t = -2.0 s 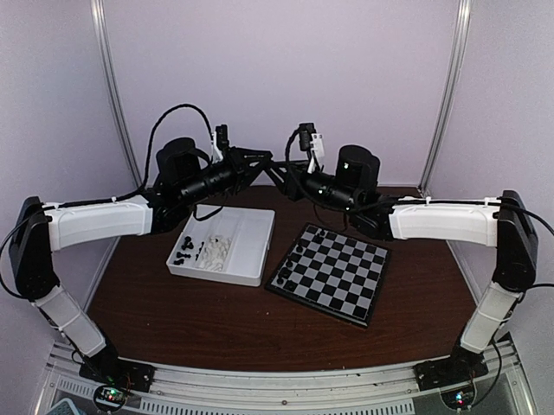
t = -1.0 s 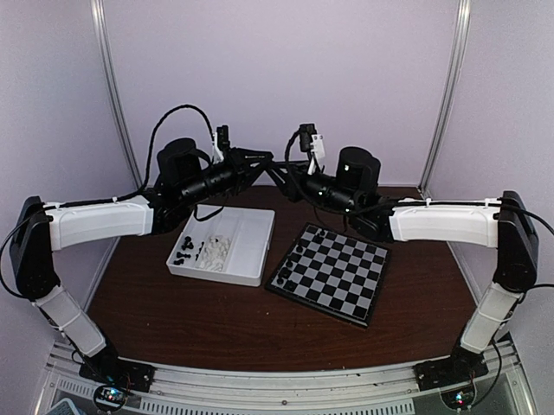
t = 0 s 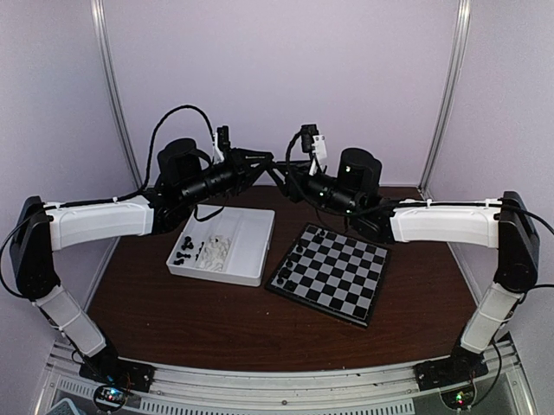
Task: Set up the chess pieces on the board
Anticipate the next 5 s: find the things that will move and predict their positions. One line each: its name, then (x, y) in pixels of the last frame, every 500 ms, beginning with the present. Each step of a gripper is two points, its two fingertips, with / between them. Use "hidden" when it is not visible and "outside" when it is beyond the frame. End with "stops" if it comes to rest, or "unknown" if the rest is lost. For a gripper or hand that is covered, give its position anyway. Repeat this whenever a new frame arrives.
black chess piece: (270, 163) (272, 166) (274, 168) (277, 171) (308, 208) (329, 259) (337, 283) stops
left gripper: (273, 156)/(269, 162) (274, 158)/(270, 164) (274, 161)/(271, 166) (275, 159)/(265, 173) (245, 157)/(239, 164) (229, 168)/(225, 173) (221, 178)/(218, 182) stops
right gripper: (273, 163)/(267, 169) (274, 163)/(269, 170) (274, 167)/(271, 171) (280, 171)/(277, 176) (309, 206)/(308, 211) (331, 257)/(327, 258) (340, 282)/(335, 282) stops

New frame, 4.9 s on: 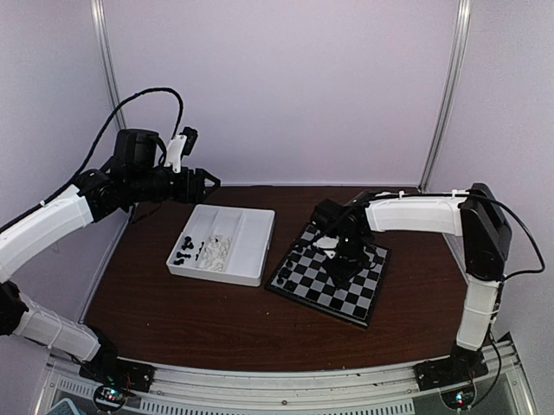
black chess piece: (338, 286) (338, 286) (327, 250) (320, 240) (313, 230) stops
left gripper: (220, 182)/(216, 186) (220, 182)/(216, 186) (220, 182)/(216, 186) (219, 183)/(216, 188) (218, 185)/(215, 189) (218, 186)/(215, 190) (218, 186)/(215, 190) (218, 186)/(214, 190) (211, 192)/(207, 198) (203, 215)/(195, 221) (200, 231)/(191, 233)
right gripper: (341, 285)/(336, 285) (341, 285)/(336, 285) (330, 249)/(325, 248) (323, 238)/(318, 237) (316, 228)/(310, 227) (313, 225)/(308, 224) (314, 228)/(308, 227) (312, 221)/(306, 221) (310, 193)/(314, 202) (311, 196)/(322, 206) (311, 204)/(324, 215)

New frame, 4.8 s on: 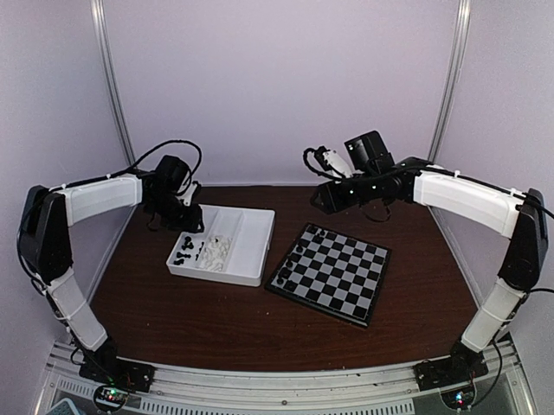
black chess piece: (188, 239) (188, 239) (188, 239) (188, 239) (197, 231) (213, 217) (262, 206) (273, 190) stops
left gripper: (203, 230)/(193, 232) (195, 234)/(187, 235) (191, 238)/(184, 238) (191, 241)/(185, 240) (202, 231)/(196, 231) (221, 213)/(214, 216) (269, 199)/(263, 206) (277, 183)/(273, 191) (276, 177)/(272, 185) (276, 177)/(272, 186) (277, 177)/(271, 191)
right gripper: (311, 201)/(324, 213) (311, 208)/(324, 219) (312, 211)/(325, 222) (311, 211)/(325, 222) (309, 211)/(323, 222) (307, 211)/(320, 221) (296, 211)/(303, 219) (278, 196)/(279, 203) (275, 184)/(269, 191) stops

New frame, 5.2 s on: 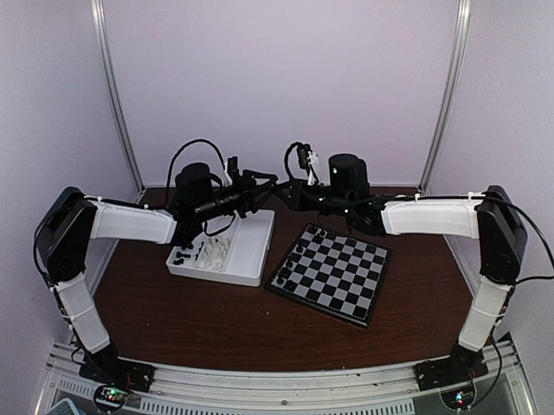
black chess piece: (274, 188) (295, 199) (314, 235) (322, 259) (309, 258) (295, 257) (286, 257) (285, 256) (285, 256) (286, 250) (288, 238)
left gripper: (277, 177)/(270, 194) (254, 156)/(237, 174) (250, 193)/(241, 203) (251, 223)/(247, 228) (262, 233)/(257, 242) (272, 243)/(268, 256) (280, 250)/(276, 265) (283, 249)/(278, 261) (285, 249)/(281, 258) (288, 244)/(284, 252) (291, 234)/(287, 241)
right gripper: (276, 186)/(273, 191) (298, 200)/(296, 206) (317, 235)/(313, 235) (325, 258)/(321, 256) (312, 256)/(308, 257) (298, 255)/(295, 257) (288, 253)/(286, 258) (288, 253)/(286, 258) (288, 253)/(285, 258) (288, 247)/(286, 252) (289, 234)/(290, 241)

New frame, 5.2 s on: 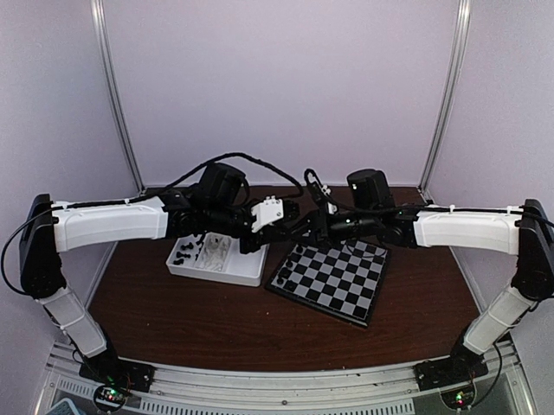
black chess piece: (289, 233) (288, 230) (288, 229) (300, 227) (311, 224) (305, 225) (303, 227) (304, 232) (304, 237) stops
left gripper: (293, 230)/(288, 237) (292, 227)/(287, 235) (292, 225)/(287, 234) (279, 226)/(273, 233) (265, 227)/(258, 232) (244, 217)/(234, 231) (235, 216)/(223, 233) stops
right gripper: (290, 230)/(291, 237) (289, 228)/(289, 233) (289, 227)/(289, 232) (302, 225)/(300, 226) (316, 223)/(310, 221) (309, 223)/(304, 221) (307, 225)/(302, 224) (307, 231)/(302, 229) (307, 237)/(301, 235) stops

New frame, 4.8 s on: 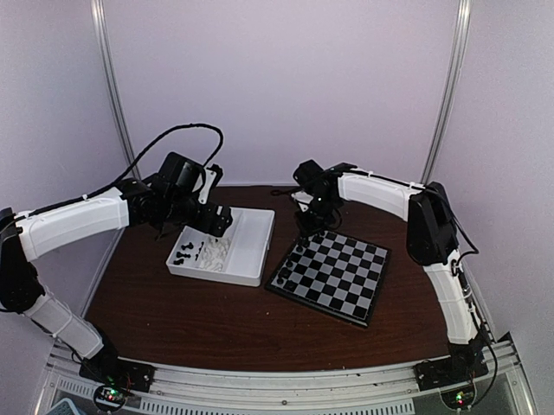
left gripper: (232, 219)/(221, 236) (232, 219)/(221, 236) (233, 218)/(222, 235) (233, 218)/(222, 235) (233, 218)/(222, 235) (233, 218)/(222, 235) (232, 219)/(221, 236) (221, 224)/(210, 236) (203, 231)/(194, 235) (195, 238)/(186, 238) (195, 247)/(183, 246)
right gripper: (307, 236)/(301, 234) (307, 238)/(301, 236) (307, 238)/(301, 236) (307, 238)/(301, 236) (307, 237)/(301, 236) (306, 238)/(299, 237) (306, 230)/(298, 229) (307, 213)/(304, 215) (310, 200)/(316, 208) (312, 197)/(322, 207) (312, 200)/(323, 210)

